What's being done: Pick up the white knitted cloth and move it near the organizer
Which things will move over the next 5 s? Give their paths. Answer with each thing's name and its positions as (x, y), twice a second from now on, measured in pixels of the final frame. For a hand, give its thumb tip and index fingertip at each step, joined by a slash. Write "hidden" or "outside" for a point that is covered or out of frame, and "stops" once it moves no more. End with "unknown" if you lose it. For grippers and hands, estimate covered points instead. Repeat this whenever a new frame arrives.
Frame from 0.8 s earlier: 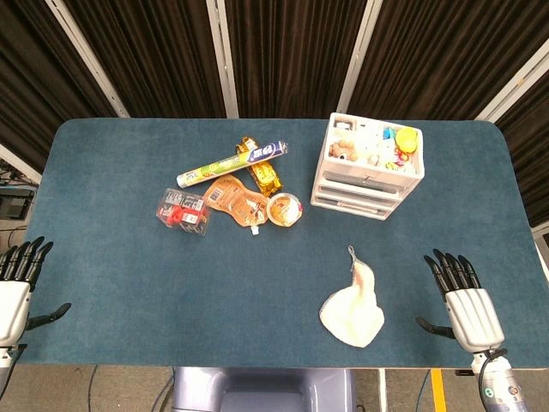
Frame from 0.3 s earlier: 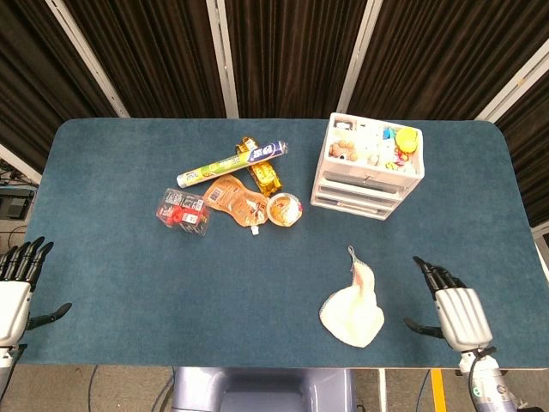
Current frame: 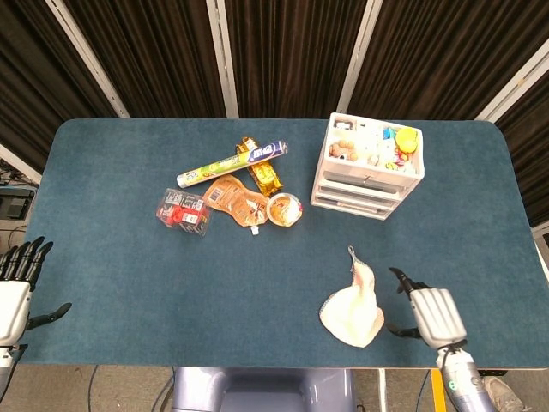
white knitted cloth: (353, 308) (353, 308) (351, 310) (345, 305) (336, 290) (338, 262) (349, 231) (350, 220) (355, 211) (360, 203) (360, 205)
right robot hand: (386, 324)/(389, 268) (363, 335)/(363, 283) (351, 328)/(353, 293) (342, 321)/(345, 296) (336, 307)/(340, 286) (341, 278)/(349, 262) (353, 242)/(364, 232) (354, 230)/(366, 221) (359, 220)/(370, 211) (363, 212)/(374, 203) (362, 213)/(374, 205)

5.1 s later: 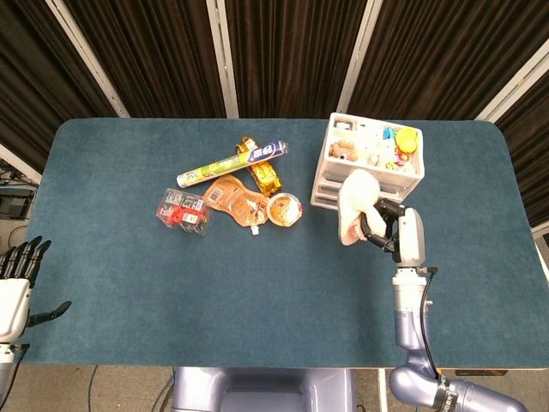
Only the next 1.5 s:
white knitted cloth: (359, 206) (364, 209) (355, 221) (329, 240)
right robot hand: (362, 214)/(374, 206) (366, 217)/(377, 209) (361, 231)/(376, 212) (349, 260)/(379, 203)

